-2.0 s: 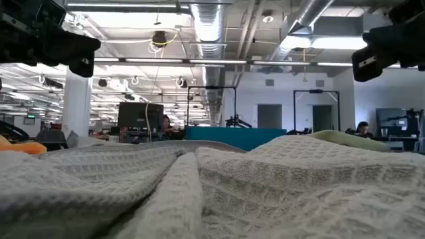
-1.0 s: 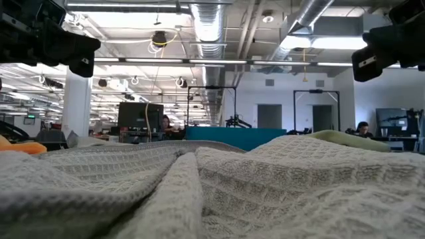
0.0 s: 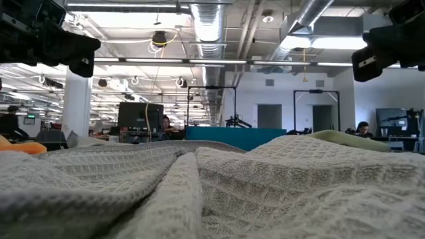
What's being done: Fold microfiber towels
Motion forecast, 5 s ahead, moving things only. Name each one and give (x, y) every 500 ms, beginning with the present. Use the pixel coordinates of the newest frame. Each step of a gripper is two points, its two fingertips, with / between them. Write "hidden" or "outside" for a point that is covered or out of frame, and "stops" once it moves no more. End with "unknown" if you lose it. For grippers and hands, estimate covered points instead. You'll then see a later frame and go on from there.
robot's left gripper: (98, 44)/(98, 44) (99, 44)/(98, 44) (96, 24)/(96, 24) outside outside outside outside (5, 50)/(5, 50) (53, 62)/(53, 62) (71, 66)/(71, 66) (84, 73)/(73, 53)
robot's right gripper: (373, 32)/(364, 38) (373, 32)/(364, 38) (373, 32)/(364, 38) (368, 30)/(360, 35) (352, 29)/(351, 30) (341, 55)/(341, 55) (397, 29)/(396, 30) (397, 23)/(391, 25) (387, 20)/(359, 39) (388, 23)/(353, 46) (388, 24)/(354, 46)

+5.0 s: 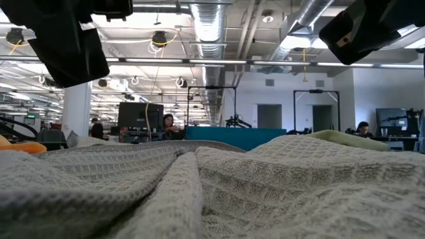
robot's left gripper: (84, 73)/(73, 53) (79, 63)/(56, 36) (81, 59)/(58, 30) stops
robot's right gripper: (388, 24)/(354, 46) (385, 41)/(352, 64) (337, 133)/(320, 140) (332, 149)/(316, 160) (337, 143)/(318, 155) (393, 160)/(363, 171) (417, 174)/(380, 179) (415, 171)/(377, 174) (408, 175)/(373, 176) (418, 183)/(380, 183) (385, 185)/(379, 185)

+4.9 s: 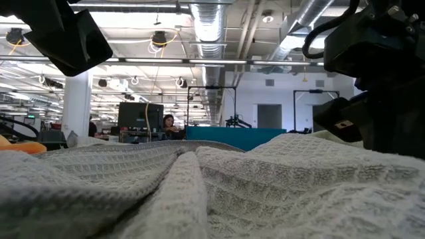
light gray waffle-weave towel: (214, 181) (215, 180) (215, 179) (215, 179) (216, 179) (216, 163) (229, 123) (218, 106) (214, 83) (219, 88) (223, 94)
robot's left gripper: (79, 59)/(55, 30) (94, 97)/(74, 80) (62, 149)/(50, 130) (39, 179)/(28, 158) (43, 187)/(36, 173) (95, 112)/(95, 112) (137, 24)/(137, 24) (160, 7)/(160, 7) outside outside (87, 0)/(87, 0)
robot's right gripper: (398, 186)/(377, 185) (351, 149)/(350, 149) (337, 130)/(337, 130) (335, 128)/(334, 129) (334, 128)/(334, 128) (336, 108)/(336, 108) (300, 36)/(300, 36) (278, 27)/(278, 27) outside (301, 4)/(301, 4) outside

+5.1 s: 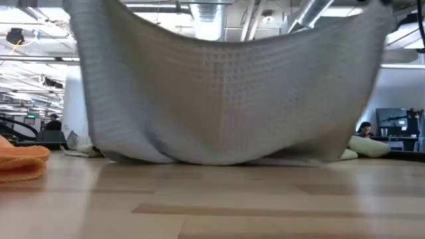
light gray waffle-weave towel: (224, 95) (217, 137) (212, 136) (209, 87) (225, 77) (231, 71) (222, 70) (223, 83) (227, 103) (230, 124) (231, 140)
robot's left gripper: outside outside outside outside outside outside outside outside (123, 19)/(123, 19) (63, 50)/(63, 50) (82, 77)/(82, 77)
robot's right gripper: (387, 2)/(387, 3) outside outside outside outside outside outside outside (341, 8)/(341, 8) outside/(424, 43) (406, 95)/(405, 95)

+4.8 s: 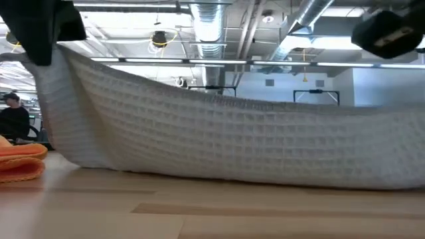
light gray waffle-weave towel: (232, 136) (229, 145) (238, 142) (238, 143) (235, 153) (239, 159) (240, 159) (240, 159) (242, 159) (253, 158) (272, 156)
robot's left gripper: (44, 66)/(44, 66) (108, 92)/(108, 92) (124, 114)/(124, 114) (135, 116)/(135, 116) (139, 113)/(140, 115) (138, 113)/(144, 117) (110, 124)/(103, 129) (106, 147)/(99, 155) (101, 159)/(96, 165) (135, 134)/(135, 134) (217, 121)/(217, 121)
robot's right gripper: outside (365, 107)/(364, 107) (340, 111)/(340, 111) (329, 113)/(329, 113) (328, 117)/(327, 113) (324, 118)/(324, 111) (322, 90)/(320, 88) (330, 79)/(324, 79) (330, 79)/(324, 80) (334, 73)/(328, 74) (340, 49)/(333, 53)

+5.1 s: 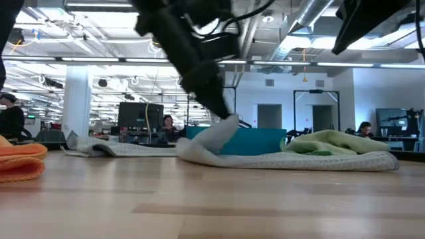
light gray waffle-weave towel: (276, 156) (300, 151) (306, 153) (311, 156) (313, 160) (313, 160) (313, 160) (313, 160) (312, 161) (303, 156) (288, 148)
robot's left gripper: (234, 120)/(234, 120) (301, 104)/(301, 104) (316, 108)/(316, 108) (316, 105)/(319, 108) (280, 109)/(281, 111) (252, 125)/(249, 126) (264, 129)/(263, 134) (269, 150)/(270, 159) (263, 163)/(265, 172) (252, 169)/(252, 169) (245, 159)/(245, 159)
robot's right gripper: (341, 47)/(334, 52) (353, 36)/(343, 43) (355, 36)/(346, 43) (355, 36)/(346, 43) (366, 51)/(354, 56) (373, 93)/(352, 95) (374, 124)/(354, 122) (372, 149)/(353, 144) (373, 175)/(353, 165) (366, 173)/(360, 170) (348, 146)/(348, 146)

